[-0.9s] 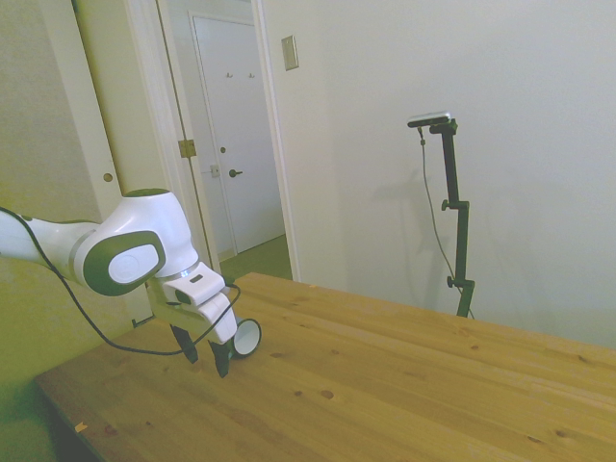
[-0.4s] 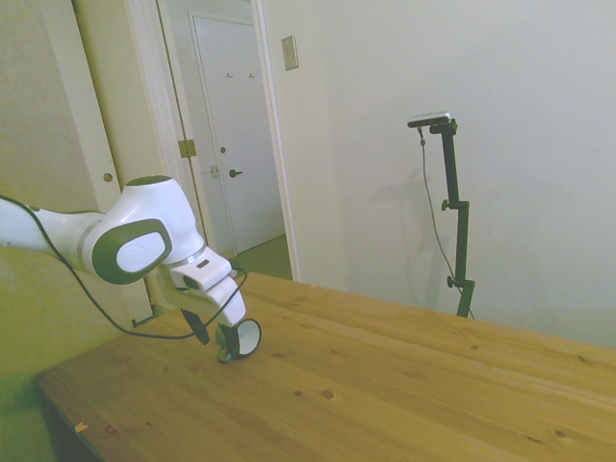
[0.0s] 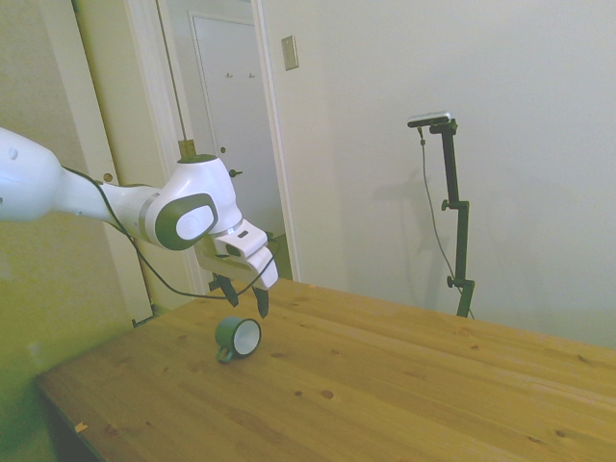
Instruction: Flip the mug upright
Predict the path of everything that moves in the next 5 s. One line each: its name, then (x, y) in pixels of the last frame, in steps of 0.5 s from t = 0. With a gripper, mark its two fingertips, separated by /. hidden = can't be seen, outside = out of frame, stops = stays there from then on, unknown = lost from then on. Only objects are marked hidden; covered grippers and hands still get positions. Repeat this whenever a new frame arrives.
gripper: (266, 314)/(240, 303) (271, 326)/(243, 310) (271, 337)/(244, 318) (256, 340)/(231, 318) (239, 335)/(217, 312) (232, 331)/(210, 308) (232, 331)/(211, 308) (229, 328)/(217, 315) (226, 322)/(222, 317) (224, 311)/(223, 311) (234, 323)/(234, 323)

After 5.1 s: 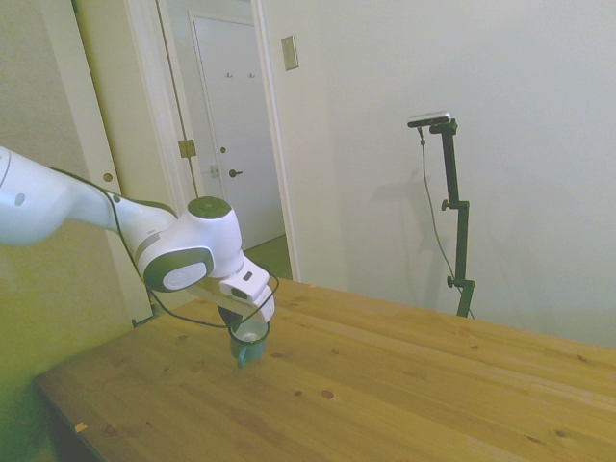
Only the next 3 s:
teal enamel mug: (249, 341) (252, 346) (274, 353) (292, 359) (296, 363) stops
gripper: (237, 328)/(237, 328) (246, 339)/(246, 339) (264, 343)/(264, 343) (285, 351)/(285, 351) (287, 354)/(287, 354) (287, 348)/(277, 344) (251, 343)/(230, 336)

